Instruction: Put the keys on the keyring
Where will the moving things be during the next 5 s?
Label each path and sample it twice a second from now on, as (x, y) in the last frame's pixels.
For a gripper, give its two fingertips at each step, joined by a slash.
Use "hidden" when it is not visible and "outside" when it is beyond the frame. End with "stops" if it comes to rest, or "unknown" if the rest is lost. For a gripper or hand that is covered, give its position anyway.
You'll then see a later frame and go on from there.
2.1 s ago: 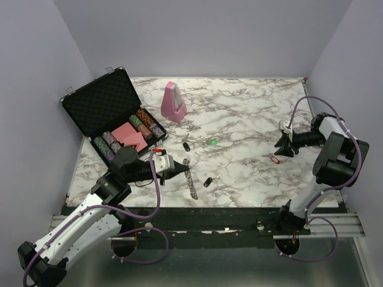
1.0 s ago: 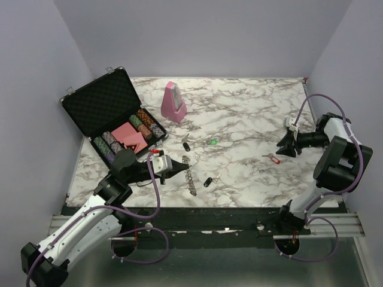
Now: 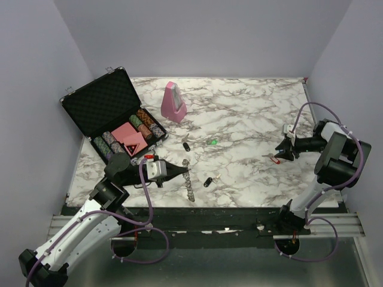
metal disc with keyrings: (189, 180) (189, 180) (189, 181) (189, 181) (189, 181) (189, 181) (189, 180) (191, 179) (201, 177) (208, 177) (209, 176)
key with red tag: (272, 158) (272, 158) (272, 158) (272, 158) (272, 159) (271, 158) (269, 153) (258, 143) (232, 151) (227, 159) (225, 163)
robot's left gripper: (188, 170)/(188, 170) (189, 171)/(189, 171) (189, 171)/(189, 171) (189, 171)/(189, 171) (189, 171)/(189, 171) (189, 171)/(189, 171) (189, 171)/(189, 171) (191, 169)/(191, 169) (204, 169)/(204, 169) (210, 164)/(210, 164) (212, 161)/(212, 161)
robot's right gripper: (275, 156)/(276, 150) (273, 158)/(273, 153) (272, 158)/(272, 154) (271, 158)/(271, 155) (272, 158)/(272, 156) (272, 157)/(272, 157) (274, 149)/(274, 149) (258, 139)/(258, 139) (230, 151)/(230, 151) (227, 158)/(227, 158) (226, 160)/(226, 160)

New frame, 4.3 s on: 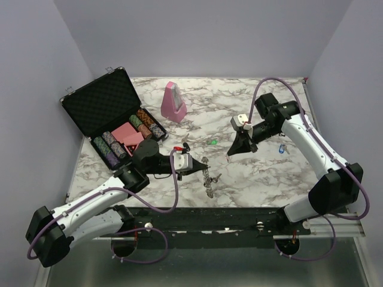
key with red tag: (228, 158) (226, 162) (223, 166) (220, 169) (219, 167) stops
robot's right gripper: (228, 154)/(228, 154) (226, 160)/(226, 160) (224, 160)/(224, 160) (222, 164)/(222, 164) (220, 161)/(220, 161) stops

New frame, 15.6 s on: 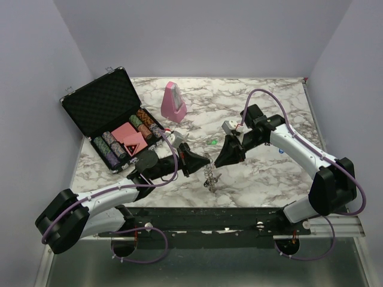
metal disc with keyrings: (209, 173) (209, 173) (209, 174) (210, 175) (210, 175) (210, 175) (210, 176) (211, 176) (215, 172) (221, 165) (221, 167)
key with red tag: (213, 167) (212, 168) (212, 168) (212, 168) (212, 169) (212, 169) (211, 169) (213, 169) (217, 163) (224, 157) (224, 158)
robot's left gripper: (210, 159)/(210, 159) (209, 160)/(209, 160) (210, 164)/(210, 164) (211, 164)/(211, 164) (211, 163)/(211, 163) (210, 163)/(210, 163) (211, 163)/(211, 163) (209, 162)/(211, 165) (204, 150)/(209, 169) (212, 154)/(215, 165) (221, 154)/(222, 159)
robot's right gripper: (215, 166)/(214, 164) (217, 166)/(215, 163) (215, 164)/(214, 161) (214, 163)/(213, 160) (213, 164)/(212, 161) (213, 164)/(212, 163) (212, 164)/(212, 164) (212, 165)/(212, 165) (218, 160)/(218, 160) (223, 153)/(223, 153) (223, 154)/(223, 154)

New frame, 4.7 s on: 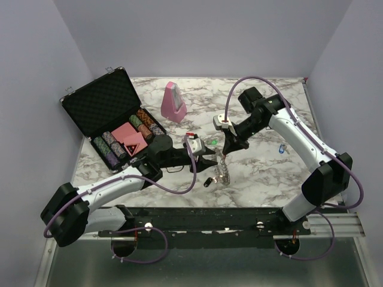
metal disc with keyrings: (222, 167) (221, 166) (220, 166) (220, 167) (212, 168) (211, 164) (212, 161) (214, 158) stops
key with red tag: (224, 158) (224, 158) (223, 159) (222, 161) (216, 160) (213, 156) (213, 153) stops
robot's left gripper: (216, 153)/(218, 162) (221, 153)/(222, 158) (221, 153)/(222, 155) (221, 155)/(221, 155) (213, 156)/(213, 156) (213, 150)/(213, 150) (211, 147)/(211, 147) (212, 144)/(212, 144) stops
robot's right gripper: (223, 153)/(223, 153) (223, 154)/(223, 154) (223, 154)/(223, 154) (222, 156)/(221, 154) (224, 152)/(222, 146) (222, 152)/(221, 147) (220, 149)/(219, 142) (219, 145)/(218, 139) (216, 144)/(216, 142) (216, 143)/(216, 143) (215, 147)/(215, 147)

